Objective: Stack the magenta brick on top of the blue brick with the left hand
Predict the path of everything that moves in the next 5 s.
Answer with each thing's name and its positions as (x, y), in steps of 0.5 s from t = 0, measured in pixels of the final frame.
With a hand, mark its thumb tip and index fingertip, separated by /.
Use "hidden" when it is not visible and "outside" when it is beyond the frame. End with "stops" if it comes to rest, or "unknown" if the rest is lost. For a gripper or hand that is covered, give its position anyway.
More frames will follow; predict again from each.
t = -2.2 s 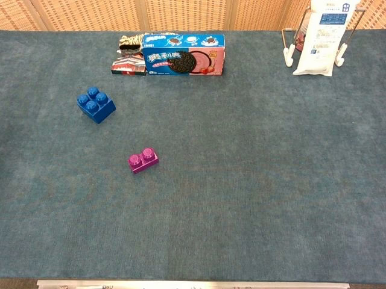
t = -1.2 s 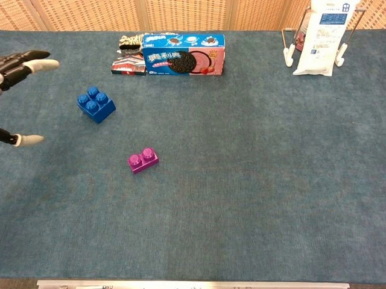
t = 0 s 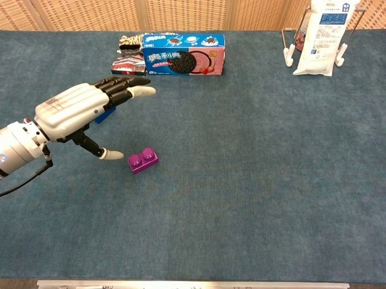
left robot hand: (122, 155)/(154, 91) (128, 160)/(160, 100) (135, 165)/(167, 108) (141, 168)/(173, 112) (142, 170)/(173, 115) (142, 172)/(174, 118) (141, 173)/(171, 120) (132, 169)/(161, 118) (124, 162)/(152, 111) (117, 157)/(147, 106) (110, 159)/(142, 121)

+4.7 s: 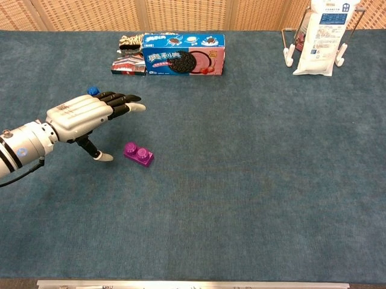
magenta brick: (139, 155) (139, 155) (139, 155) (139, 155) (139, 155) (138, 156) (138, 156) (136, 155) (132, 152) (117, 137) (93, 117)
left robot hand: (112, 158)/(144, 108) (109, 160)/(140, 129) (121, 156)/(139, 138) (122, 157)/(138, 141) (124, 158)/(137, 144) (125, 158)/(137, 147) (128, 159)/(137, 147) (127, 158)/(135, 147) (123, 155)/(130, 144) (108, 140)/(116, 129) (85, 120)/(91, 109)

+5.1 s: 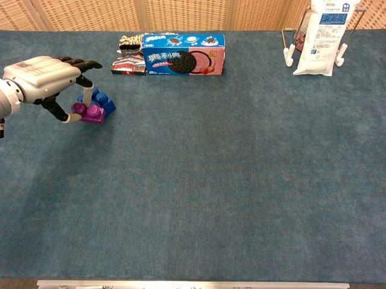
magenta brick: (89, 113) (75, 99) (81, 89) (83, 79) (75, 85) (86, 85) (85, 90) (86, 92) (89, 93) (90, 95) (93, 96)
left robot hand: (80, 117)/(86, 105) (69, 102)/(72, 90) (77, 92)/(77, 81) (79, 82)/(77, 72) (72, 87)/(69, 78) (82, 88)/(78, 79) (81, 92)/(77, 83) (83, 95)/(79, 86) (86, 96)/(82, 87) (87, 98)/(82, 90) (90, 99)/(86, 91)

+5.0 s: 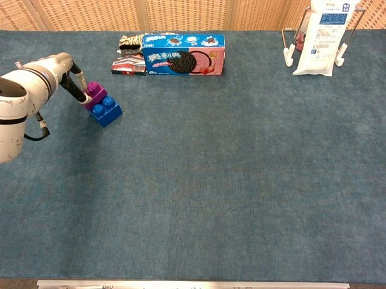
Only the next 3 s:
magenta brick: (93, 96) (94, 97) (96, 100) (98, 103) (100, 105) (100, 110) (100, 110)
blue brick: (103, 109) (104, 110) (104, 113) (105, 116) (104, 120) stops
left robot hand: (90, 99)/(86, 91) (92, 101)/(87, 92) (94, 104)/(89, 94) (97, 106)/(93, 97) (100, 107)/(98, 99) (94, 105)/(92, 73) (50, 77)/(54, 49)

